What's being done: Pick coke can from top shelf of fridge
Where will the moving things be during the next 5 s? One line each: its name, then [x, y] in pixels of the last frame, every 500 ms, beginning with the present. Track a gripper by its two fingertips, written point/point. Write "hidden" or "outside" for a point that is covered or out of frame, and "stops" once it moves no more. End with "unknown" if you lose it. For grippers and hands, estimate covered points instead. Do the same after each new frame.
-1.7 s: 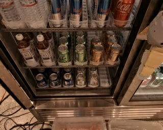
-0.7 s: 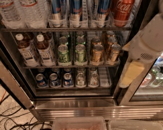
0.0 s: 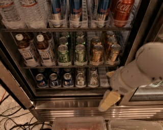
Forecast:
robot gripper: [101, 110]/[107, 74] [95, 109]/[105, 74] [91, 107]/[104, 73] [87, 102]/[105, 72] [84, 90]/[109, 67] [83, 78]/[112, 61] [75, 70]/[108, 55] [70, 63]/[106, 51] [73, 61]/[112, 53] [84, 59]/[124, 54] [89, 57]/[129, 52]

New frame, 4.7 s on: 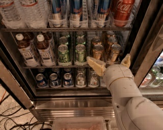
robot gripper: [88, 58]/[129, 54] [90, 56]/[129, 52] [92, 53]/[130, 49] [94, 51]/[131, 46] [94, 48]/[132, 44] [92, 48]/[130, 42] [87, 47]/[128, 39] [87, 39]/[131, 33] [87, 32]/[134, 28] [88, 28]/[138, 25] [92, 27]/[142, 25]

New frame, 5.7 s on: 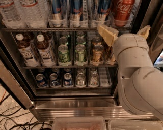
robot gripper: [99, 25]/[149, 26] [103, 24]/[145, 25] [116, 22]/[131, 23] [112, 22]/[135, 23] [110, 22]/[137, 23] [109, 20]/[139, 21] [110, 17]/[138, 17] [111, 12]/[136, 12] [112, 8]/[134, 8] [112, 8]/[134, 7] [113, 8]/[133, 7]

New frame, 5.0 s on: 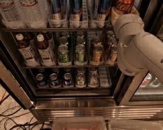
red Coca-Cola can: [124, 11] [124, 11] [124, 11] [125, 10] [126, 6] [128, 4] [128, 4] [126, 14] [125, 24] [119, 30] [112, 31]
robot gripper: [113, 8]/[133, 7] [113, 8]/[133, 7] [113, 8]/[133, 7] [114, 6]/[135, 6] [116, 3]/[138, 2] [116, 0]/[140, 0] [115, 0]/[141, 0] [112, 12]/[138, 9] [111, 26]/[136, 20] [105, 32]/[128, 24] [100, 36]/[119, 25]

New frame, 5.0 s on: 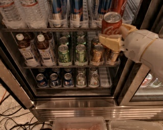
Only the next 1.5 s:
red Coca-Cola can: [112, 31] [109, 33] [106, 35] [92, 44]
robot gripper: [100, 36]/[119, 25] [97, 38]/[116, 27] [95, 41]/[114, 28] [84, 53]/[99, 36]

